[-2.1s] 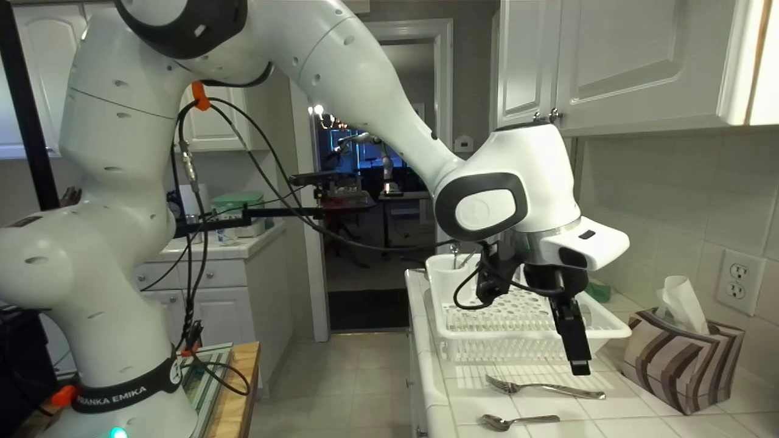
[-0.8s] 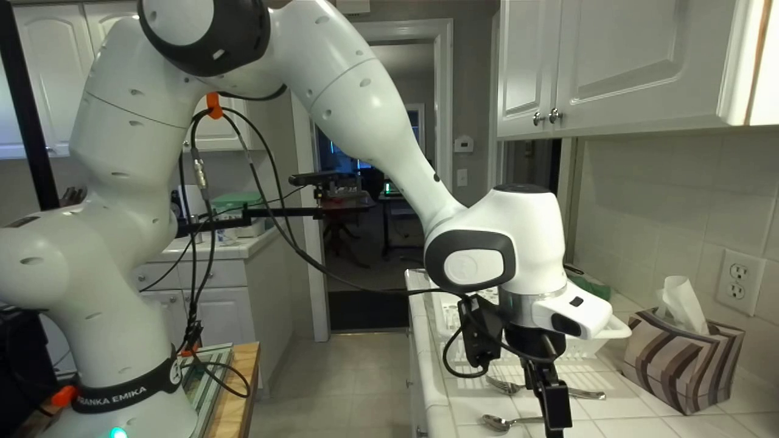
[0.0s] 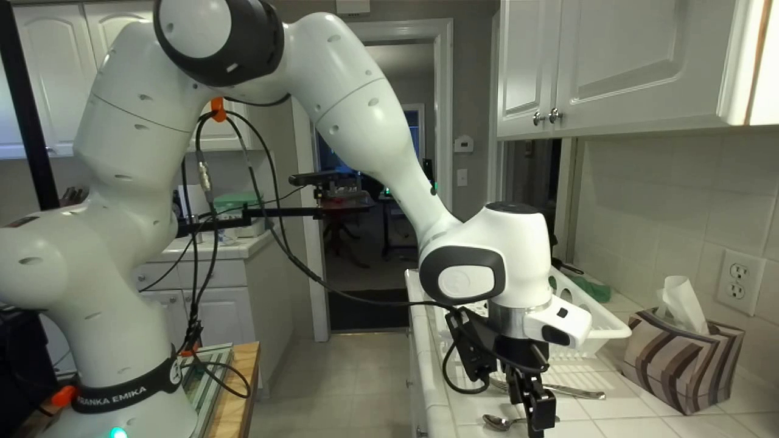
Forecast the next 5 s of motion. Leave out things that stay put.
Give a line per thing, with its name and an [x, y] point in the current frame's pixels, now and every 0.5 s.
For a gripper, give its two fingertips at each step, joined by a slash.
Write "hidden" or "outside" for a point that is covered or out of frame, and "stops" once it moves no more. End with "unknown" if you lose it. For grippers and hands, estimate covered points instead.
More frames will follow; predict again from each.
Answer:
small metal spoon: [520, 421] [520, 421] [526, 428] [541, 410] [537, 361] [532, 310] [509, 271] [473, 251] [453, 246] [445, 247] [443, 251]
gripper: [537, 437]/[518, 404] outside/[516, 411] [534, 434]/[530, 428] [547, 416]/[544, 412] [566, 363]/[564, 360] [555, 305]/[552, 303] [516, 269]/[513, 268] [480, 248]/[477, 247] [459, 244]/[456, 243] [448, 244]/[446, 243] [449, 243]/[447, 243]

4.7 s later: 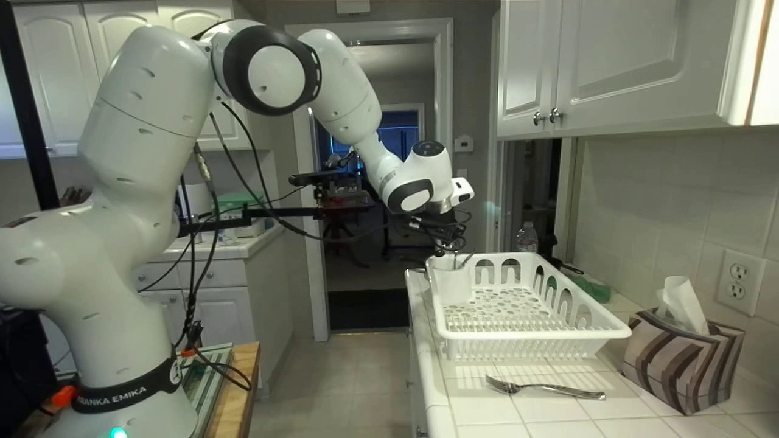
gripper: [448, 244]/[446, 243] [452, 243]/[450, 242] [458, 245]/[455, 245] [465, 248]/[452, 245] [485, 250]/[457, 243] [520, 250]/[488, 243] [554, 268]/[520, 258] [571, 294]/[540, 277] [588, 334]/[560, 308] [581, 374]/[556, 336] [578, 408]/[552, 362]

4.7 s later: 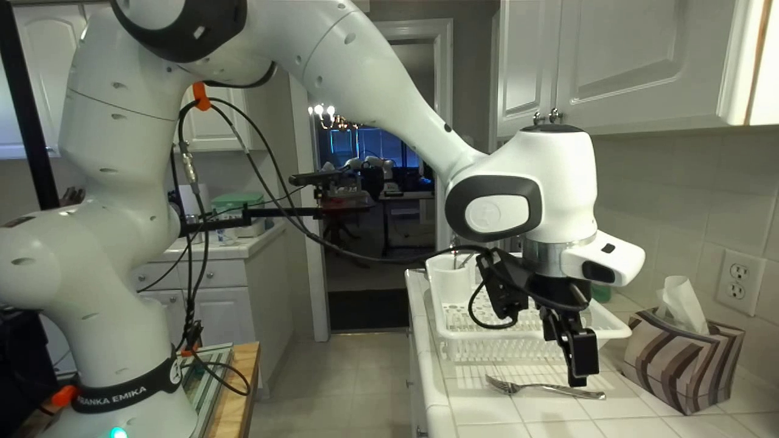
large metal fork: [544, 388] [544, 388] [544, 388] [544, 388] [544, 388] [544, 388] [544, 388] [544, 388] [544, 388] [546, 390] [553, 401]
gripper: [578, 385]/[553, 343] [576, 415]/[551, 368] [578, 414]/[547, 369] [588, 431]/[553, 382] [585, 437]/[550, 385] [589, 428]/[551, 379] [584, 418]/[547, 372] [583, 413]/[546, 369] [589, 417]/[552, 376] [590, 419]/[559, 383] [591, 420]/[579, 406]

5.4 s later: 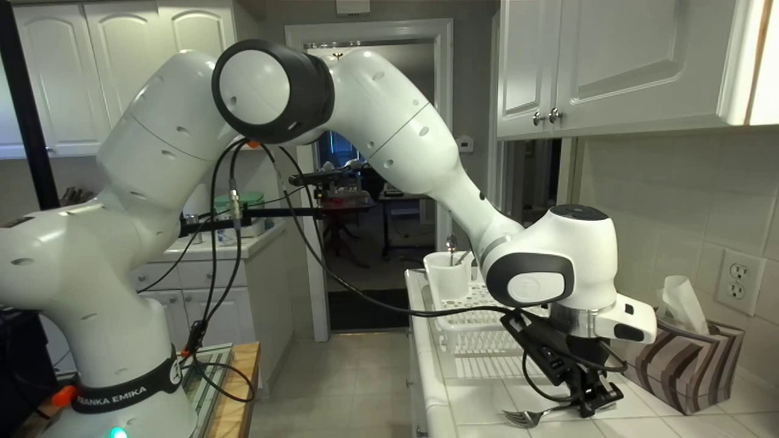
large metal fork: [559, 411] [568, 383] [564, 335] [537, 288] [505, 264] [473, 254] [441, 243] [434, 240] [433, 240] [435, 244] [440, 249]
gripper: [587, 416]/[579, 407] [604, 391]/[596, 383] [604, 334]/[595, 328] [564, 274]/[556, 271] [521, 244]/[514, 242] [478, 228]/[472, 226] [450, 228]/[445, 226] [436, 225]/[431, 224] [437, 221]/[431, 220] stops

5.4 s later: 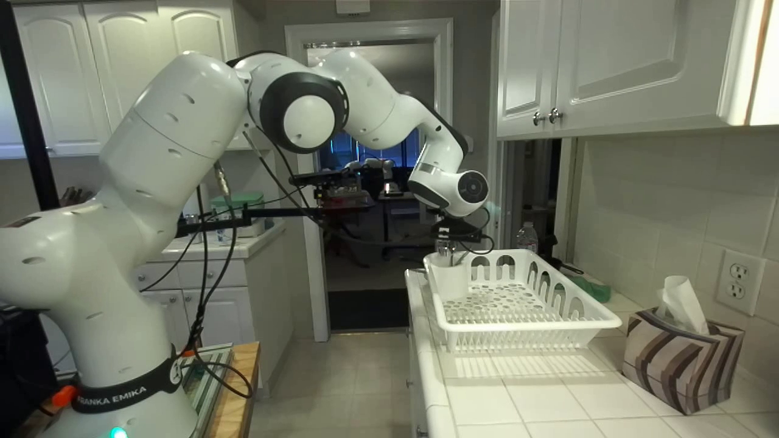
gripper: [446, 216]/[441, 216] [454, 222]/[449, 221] [455, 227]/[450, 227] [462, 229]/[448, 228] [479, 229]/[451, 227] [492, 243]/[461, 241] [500, 263]/[470, 256] [504, 291]/[479, 279] [493, 266]/[473, 258] [486, 248]/[467, 239] [481, 241]/[464, 230]

